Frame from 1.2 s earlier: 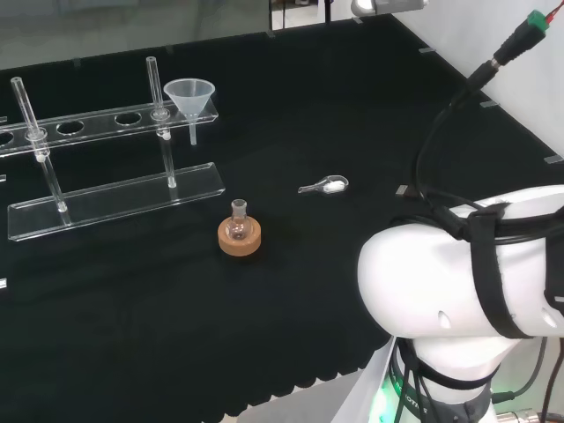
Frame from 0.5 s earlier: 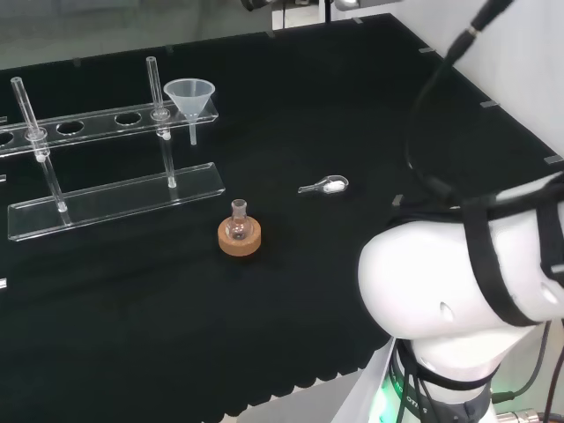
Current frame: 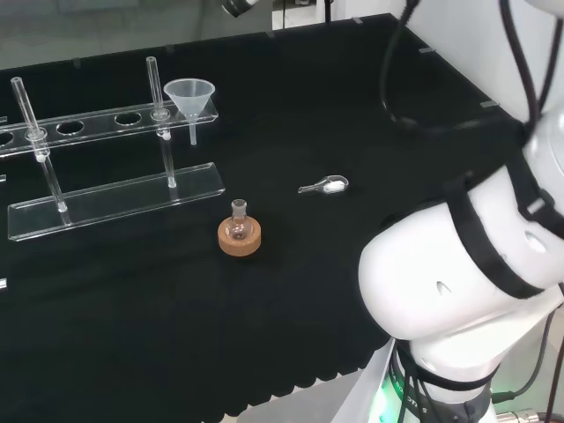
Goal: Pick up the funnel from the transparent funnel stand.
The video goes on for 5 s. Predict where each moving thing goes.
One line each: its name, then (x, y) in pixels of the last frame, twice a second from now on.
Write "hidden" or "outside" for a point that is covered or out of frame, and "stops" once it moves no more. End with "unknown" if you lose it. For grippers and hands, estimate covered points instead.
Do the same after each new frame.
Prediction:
robot's hand: outside outside (207, 24) (193, 31) (181, 40) (174, 63) (171, 82) (171, 91) (175, 96) (190, 104) (197, 107)

